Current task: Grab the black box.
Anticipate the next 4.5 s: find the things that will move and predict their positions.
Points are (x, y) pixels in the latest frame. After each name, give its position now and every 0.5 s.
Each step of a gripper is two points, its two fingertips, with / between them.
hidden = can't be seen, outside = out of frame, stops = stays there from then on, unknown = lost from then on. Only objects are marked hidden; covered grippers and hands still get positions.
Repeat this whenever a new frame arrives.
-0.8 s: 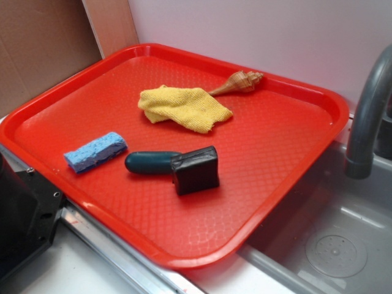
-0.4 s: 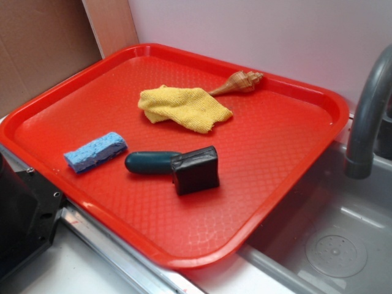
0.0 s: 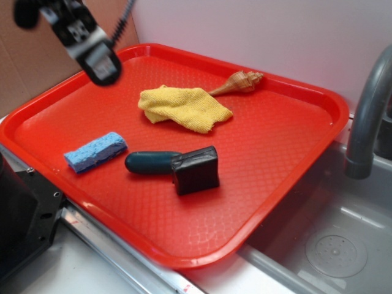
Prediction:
black box: (195, 170) (198, 170) (201, 170) (207, 172) (209, 171) (191, 180) (192, 181) (189, 171) (140, 113) (77, 36)
dark green toy cucumber: (155, 163) (153, 164) (152, 164) (136, 168) (121, 171) stops
robot's right gripper: (96, 50)/(114, 70) (121, 65)/(136, 89) (166, 131)/(178, 161) (191, 174)/(201, 207) (192, 161)/(202, 195) (166, 106)/(177, 137) (194, 157)/(198, 190) (205, 185)/(211, 221) (163, 127)/(177, 155) (78, 10)/(109, 13)

